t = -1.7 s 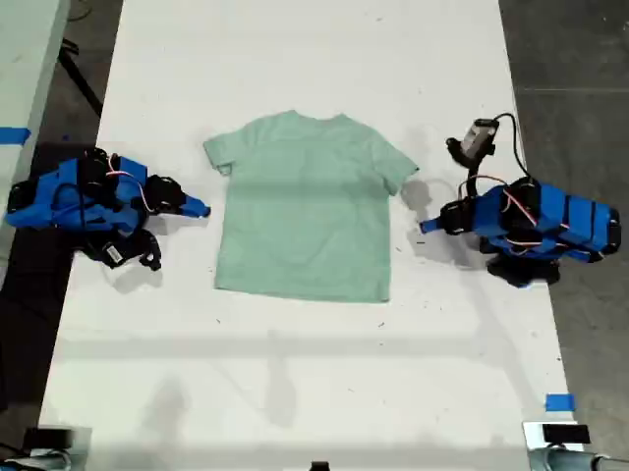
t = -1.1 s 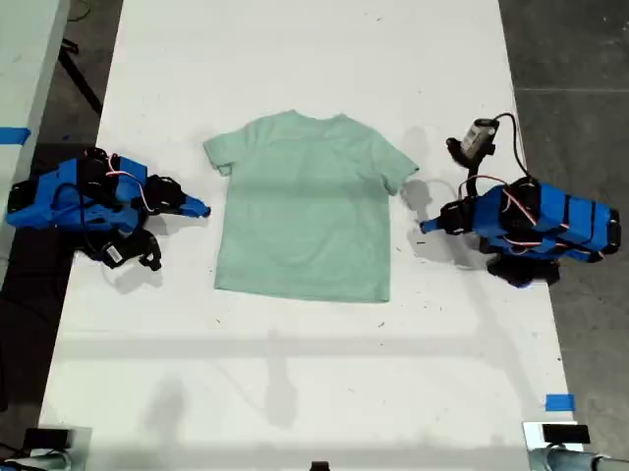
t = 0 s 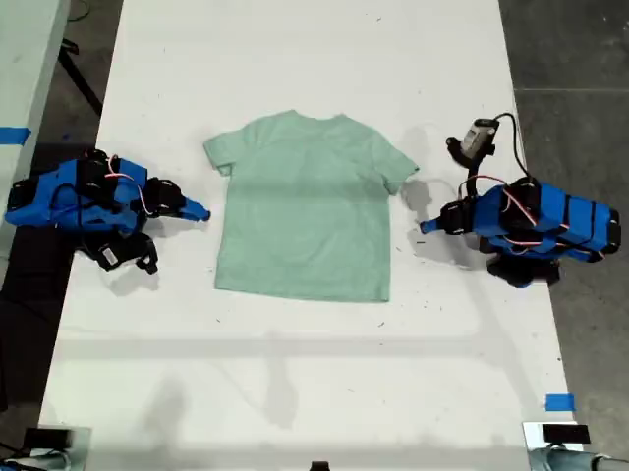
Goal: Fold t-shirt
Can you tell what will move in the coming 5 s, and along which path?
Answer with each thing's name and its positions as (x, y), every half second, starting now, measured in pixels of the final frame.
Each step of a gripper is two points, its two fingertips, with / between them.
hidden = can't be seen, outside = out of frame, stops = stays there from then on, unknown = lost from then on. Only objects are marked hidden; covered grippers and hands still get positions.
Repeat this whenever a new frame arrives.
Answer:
mint green t-shirt: (307, 204) (307, 204) (307, 204) (307, 204) (307, 204) (307, 204) (307, 204) (307, 204) (307, 204) (315, 205) (319, 206)
robot's left gripper: (197, 221)/(202, 221) (202, 240)/(203, 239) (199, 217)/(199, 217) (197, 185)/(197, 185) (199, 156)/(206, 154) (199, 156)/(218, 151) (200, 157)/(219, 153) stops
robot's right gripper: (427, 227)/(427, 227) (427, 230)/(426, 229) (430, 209)/(429, 209) (440, 169)/(440, 169) (448, 141)/(438, 135) (450, 155)/(426, 142) (444, 172)/(421, 158) (434, 178)/(412, 165) (424, 172)/(412, 164) (423, 164)/(422, 164) (438, 141)/(437, 140)

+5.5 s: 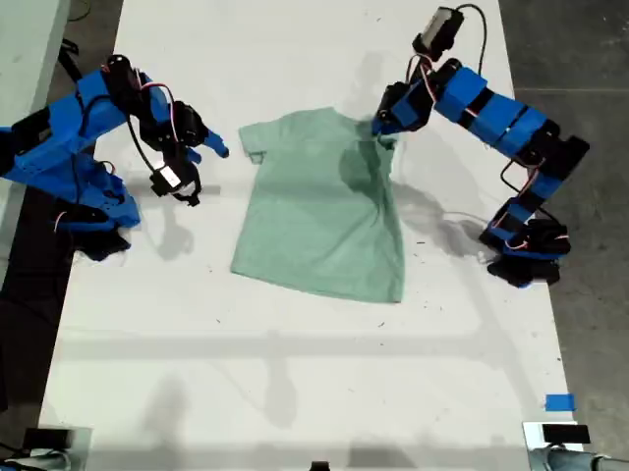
mint green t-shirt: (320, 207) (317, 207) (317, 207) (317, 207) (317, 207) (317, 207) (309, 202) (296, 193) (282, 184) stops
robot's left gripper: (200, 160)/(219, 156) (193, 163)/(212, 160) (196, 161)/(215, 156) (200, 157)/(222, 153) (225, 131)/(247, 128) (235, 136)/(256, 134) (237, 135)/(242, 134) (219, 117)/(220, 117) (237, 109)/(238, 109) (280, 107)/(281, 106) (294, 124)/(313, 120)
robot's right gripper: (380, 129)/(379, 128) (348, 154)/(347, 154) (363, 149)/(336, 140) (394, 151)/(373, 145) (416, 179)/(395, 174) (423, 183)/(403, 177) (421, 184)/(402, 179) (422, 185)/(406, 181) (421, 186)/(406, 181) (423, 192)/(408, 188) (423, 194)/(408, 189)

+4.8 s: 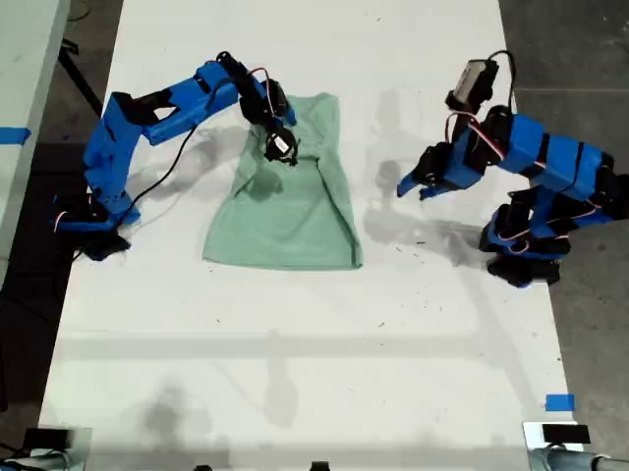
robot's left gripper: (288, 122)/(296, 120) (276, 113)/(297, 110) (235, 174)/(256, 177) (236, 204)/(257, 208) (236, 205)/(257, 209) (236, 205)/(257, 209) (234, 205)/(255, 209) (233, 206)/(254, 210) (212, 224)/(234, 229) (198, 234)/(219, 236) (211, 238)/(228, 239)
robot's right gripper: (424, 194)/(409, 189) (422, 195)/(405, 190) (404, 207)/(381, 203) (380, 232)/(357, 231) (372, 241)/(368, 241) (373, 240)/(372, 240) (333, 249)/(332, 249) (318, 254)/(296, 256) (338, 223)/(319, 224) (361, 206)/(343, 206) (363, 205)/(347, 205)

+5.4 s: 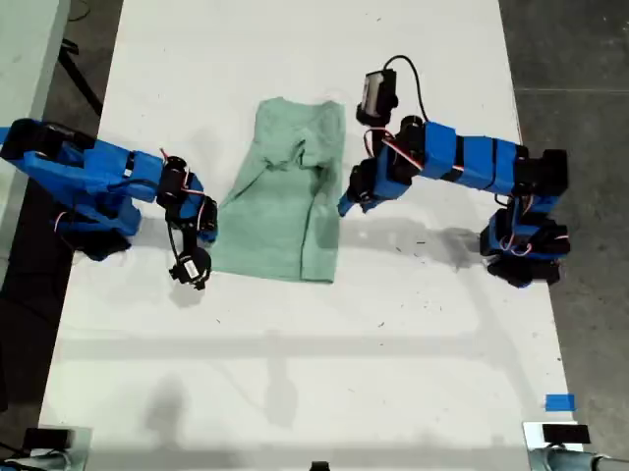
mint green t-shirt: (284, 195) (285, 196) (288, 199) (290, 200) (290, 200) (290, 200) (290, 200) (290, 200) (290, 200) (288, 205) (282, 234)
robot's left gripper: (206, 238)/(206, 238) (209, 226)/(209, 226) (259, 252)/(259, 253) (263, 247)/(286, 254) (212, 224)/(238, 230) (203, 262)/(229, 269) (217, 274)/(242, 281) (233, 279)/(256, 284) (240, 280)/(253, 283) (241, 282)/(243, 282) (248, 316)/(249, 316)
robot's right gripper: (365, 207)/(349, 207) (367, 207)/(351, 207) (369, 207)/(353, 207) (376, 206)/(360, 206) (395, 209)/(380, 209) (379, 249)/(353, 250) (357, 265)/(329, 268) (348, 274)/(322, 277) (341, 277)/(324, 280) (335, 278)/(334, 278) (332, 304)/(331, 304)

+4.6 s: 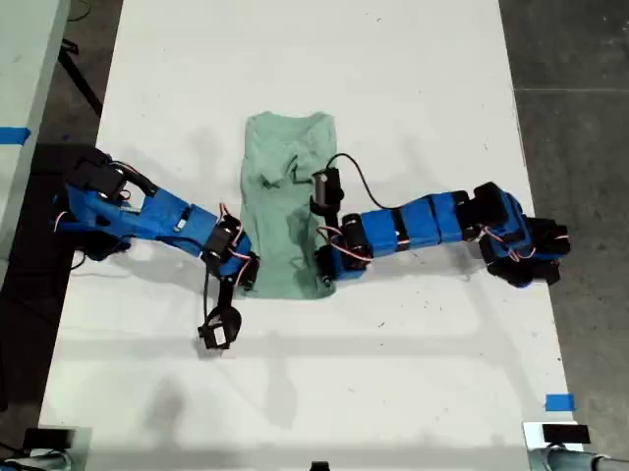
mint green t-shirt: (288, 206) (280, 240) (278, 236) (279, 206) (280, 197) (279, 192) stops
robot's left gripper: (243, 288)/(244, 288) (246, 321)/(246, 322) (245, 305)/(245, 306) (253, 212)/(254, 212) (248, 165)/(249, 165) (238, 154)/(248, 154) (182, 85)/(204, 74) (185, 157)/(186, 157) (198, 206)/(199, 206) (200, 212)/(200, 212) (200, 212)/(200, 212)
robot's right gripper: (333, 280)/(331, 281) (334, 313)/(333, 314) (321, 287)/(320, 288) (305, 204)/(304, 204) (303, 159)/(302, 159) (314, 153)/(300, 152) (372, 86)/(359, 82) (424, 158)/(422, 157) (414, 210)/(414, 210) (317, 199)/(317, 199) (289, 202)/(288, 202)

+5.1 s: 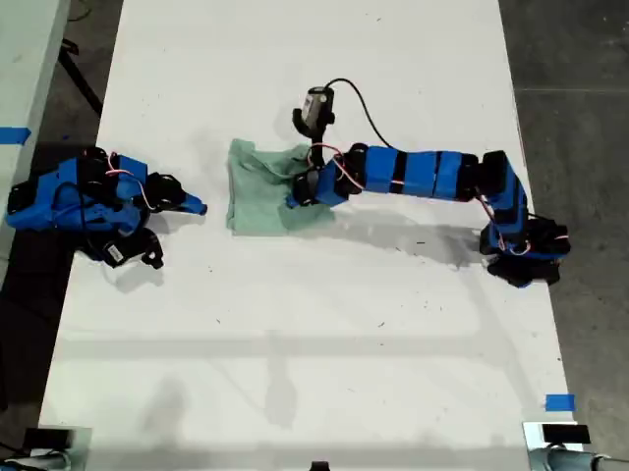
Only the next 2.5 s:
mint green t-shirt: (279, 190) (281, 182) (284, 174) (286, 166) stops
robot's right gripper: (290, 199)/(289, 199) (309, 156)/(309, 156) (319, 102)/(319, 102) (374, 159)/(373, 159) (430, 243)/(430, 243) (428, 239)/(427, 239)

